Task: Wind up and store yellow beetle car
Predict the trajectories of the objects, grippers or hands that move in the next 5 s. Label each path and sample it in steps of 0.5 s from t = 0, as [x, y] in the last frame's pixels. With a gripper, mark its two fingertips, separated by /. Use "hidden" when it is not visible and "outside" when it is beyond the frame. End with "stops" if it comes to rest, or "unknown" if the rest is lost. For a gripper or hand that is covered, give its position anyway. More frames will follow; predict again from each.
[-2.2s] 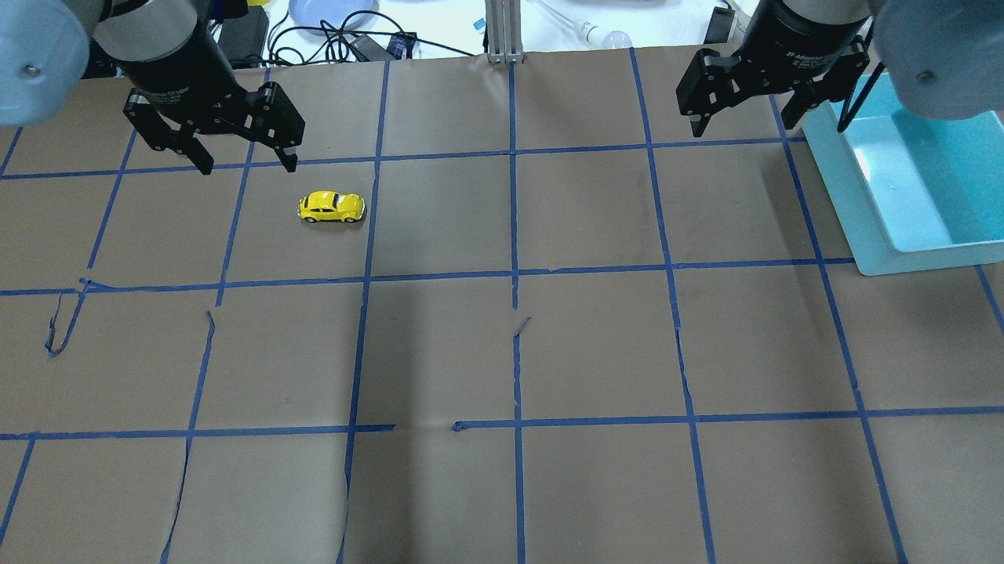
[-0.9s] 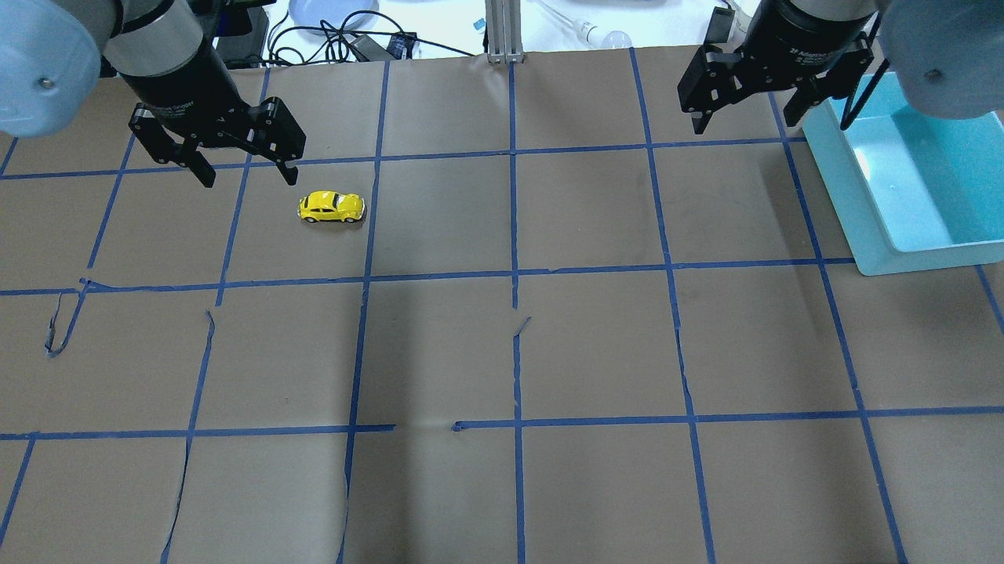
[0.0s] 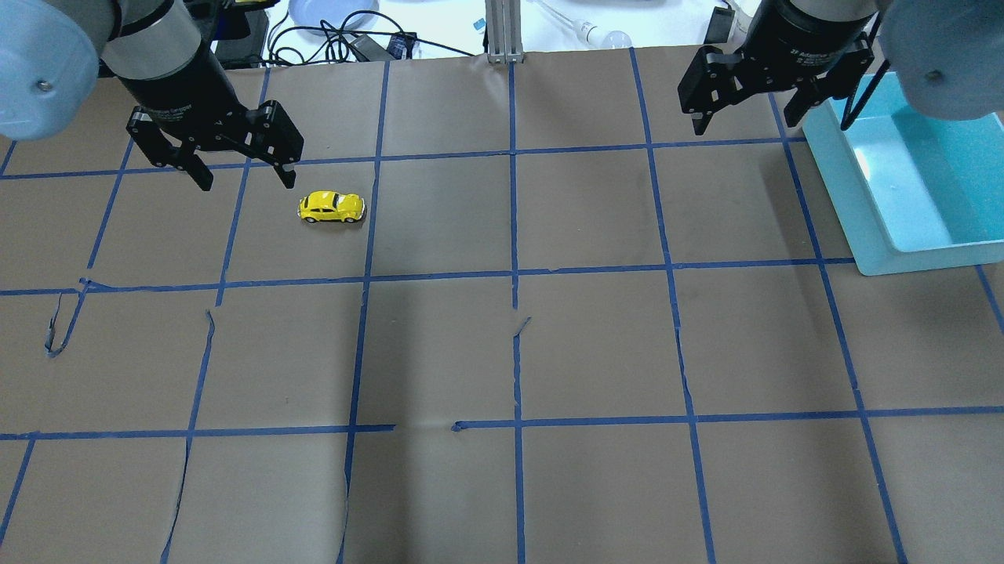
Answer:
yellow beetle toy car: [333, 207] [333, 207] [333, 207] [333, 207] [333, 207] [333, 207] [333, 207] [333, 207] [332, 207] [358, 197] [399, 183]
robot's left gripper: [213, 186]/[289, 182] [211, 186]/[286, 182] [215, 187]/[290, 181] [232, 180]/[299, 150] [250, 201]/[293, 155] [286, 218]/[310, 169] [307, 212]/[324, 167] [314, 225]/[330, 183] [322, 221]/[330, 195] [332, 196]/[336, 176] [394, 191]/[394, 170]

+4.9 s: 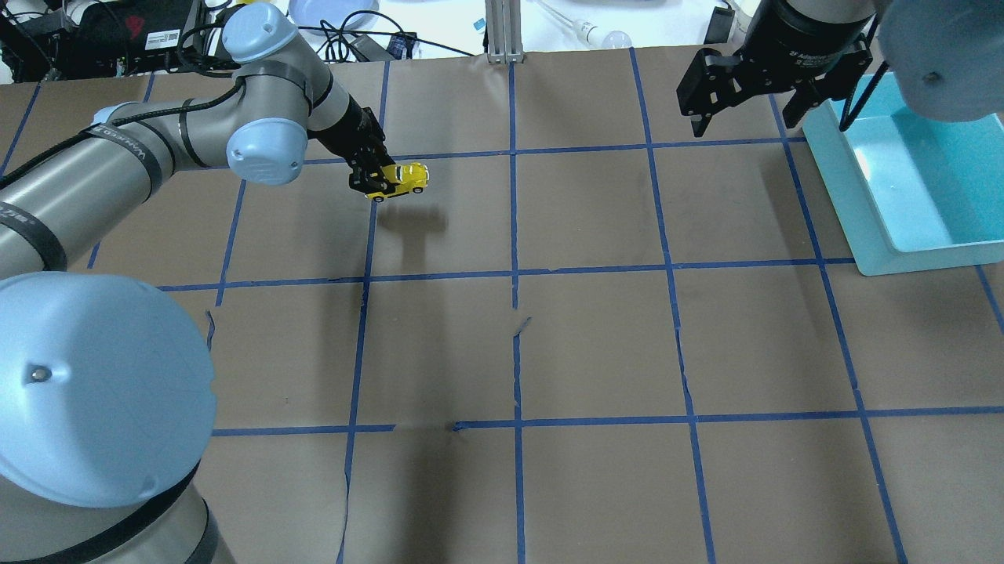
yellow beetle toy car: [397, 182] [405, 191] [394, 197] [373, 198] [349, 198] [323, 200] [298, 201] [268, 203] [274, 205] [344, 205] [455, 205]
robot's left gripper: [388, 190]/[389, 169] [401, 201]/[402, 180] [386, 205]/[389, 185] [372, 205]/[375, 185] [340, 205]/[344, 185] [317, 209]/[321, 189] [288, 211]/[293, 191] [250, 215]/[257, 195] [235, 214]/[245, 180] [234, 203]/[249, 158] [237, 190]/[256, 143]

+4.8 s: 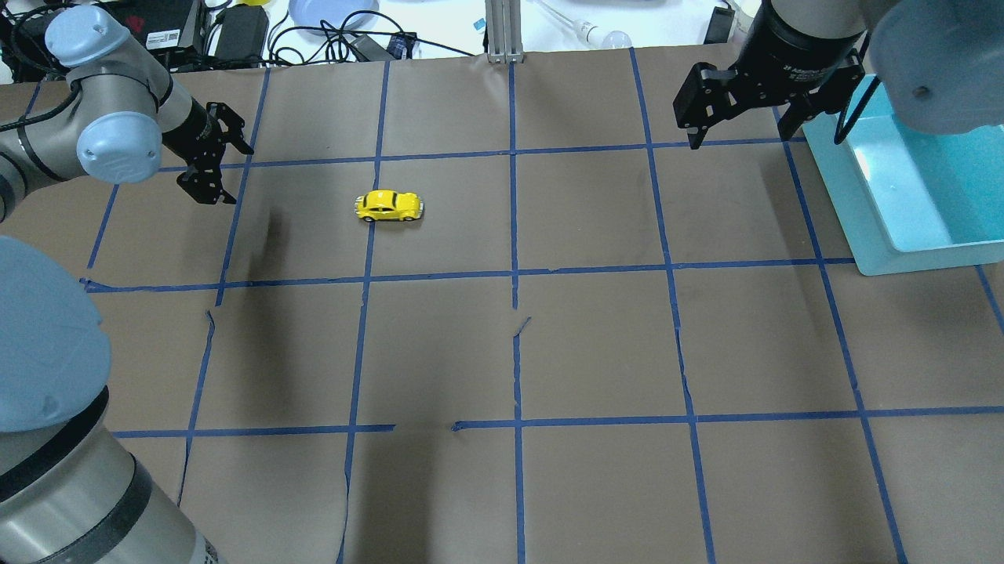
yellow beetle toy car: [389, 205] [542, 205] [704, 201] [717, 201] [723, 201] [723, 201] [723, 201] [723, 201] [731, 200] [760, 178] [815, 174]
robot's left gripper: [236, 197]/[251, 151] [227, 174]/[261, 129] [165, 136]/[235, 116] [160, 125]/[236, 112] [192, 159]/[266, 146] [229, 174]/[304, 166] [235, 190]/[310, 186] [221, 190]/[297, 188] stops
robot's right gripper: [696, 141]/[779, 134] [696, 141]/[779, 133] [698, 137]/[780, 128] [692, 146]/[760, 124] [726, 160]/[763, 121] [738, 188]/[740, 142] [730, 202]/[722, 157] [730, 217]/[723, 175] [736, 207]/[734, 186] [770, 167]/[770, 144] [899, 140]/[893, 117]

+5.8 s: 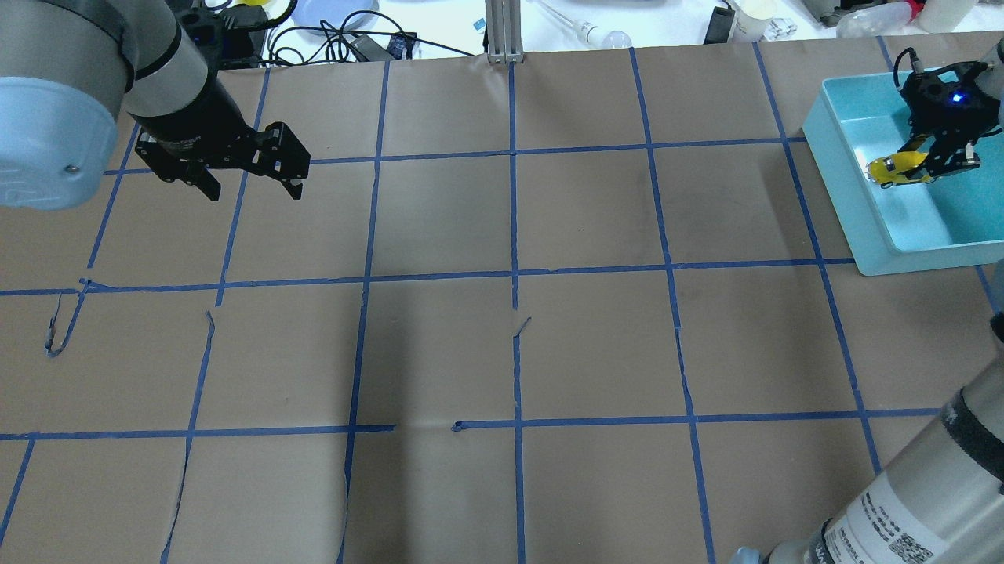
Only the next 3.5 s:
yellow beetle toy car: [902, 169] [889, 179] [880, 186] stops
robot's right gripper: [917, 170]/[909, 149] [899, 181]/[889, 161] [915, 184]/[897, 138] [872, 154]/[879, 105] [738, 128]/[782, 88] [688, 125]/[762, 113] [687, 122]/[761, 127] [693, 113]/[771, 112]

